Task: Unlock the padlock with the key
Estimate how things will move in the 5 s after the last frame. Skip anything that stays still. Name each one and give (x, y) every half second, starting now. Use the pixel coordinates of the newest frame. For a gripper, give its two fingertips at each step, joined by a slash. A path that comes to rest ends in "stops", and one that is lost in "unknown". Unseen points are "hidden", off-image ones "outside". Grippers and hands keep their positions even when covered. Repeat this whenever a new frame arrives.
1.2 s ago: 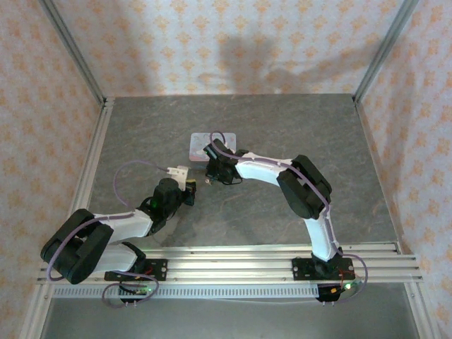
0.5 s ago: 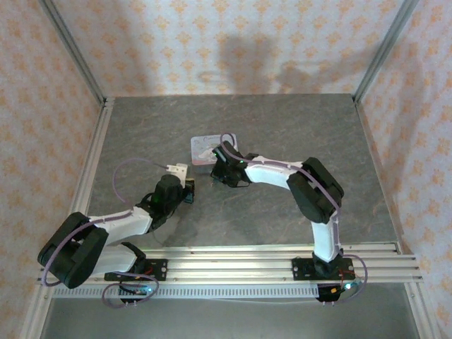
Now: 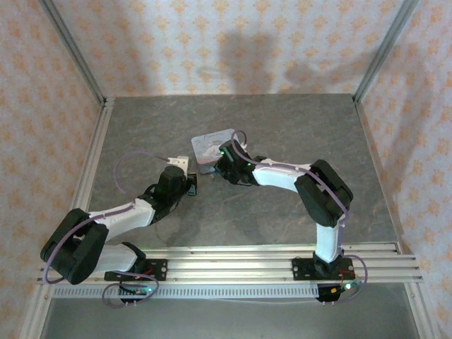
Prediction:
small teal padlock: (218, 170) (222, 169) (227, 166) (232, 162) (233, 161) (213, 175) (210, 201) (211, 207) stops
small silver keys on ring: (213, 175) (216, 175) (222, 173) (227, 170) (230, 168) (211, 179) (207, 205) (208, 213) stops
robot's left gripper: (194, 175)/(194, 175) (192, 174)/(192, 174) (188, 175)/(188, 175) (187, 178)/(187, 178) (186, 178)/(186, 178) (157, 165)/(168, 163) (144, 172)/(166, 168) (143, 179)/(167, 176) (124, 157)/(151, 154) (130, 167)/(156, 164) (137, 161)/(161, 159)
robot's right gripper: (219, 168)/(220, 168) (224, 168)/(224, 169) (231, 164)/(231, 165) (234, 161)/(235, 162) (236, 158)/(237, 159) (217, 166)/(218, 166) (204, 202)/(206, 202) (214, 199)/(227, 200) (273, 144)/(300, 149) (307, 154)/(332, 161) (310, 158)/(334, 165)

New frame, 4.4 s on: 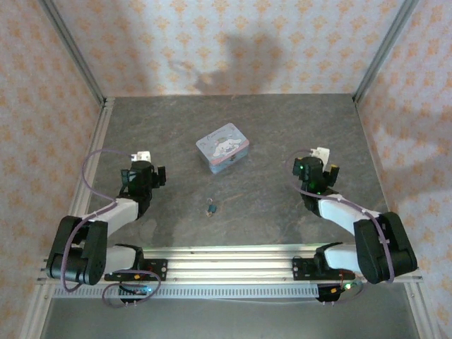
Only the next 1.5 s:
robot's left gripper: (131, 169)/(157, 168) (137, 161)/(161, 160) stops

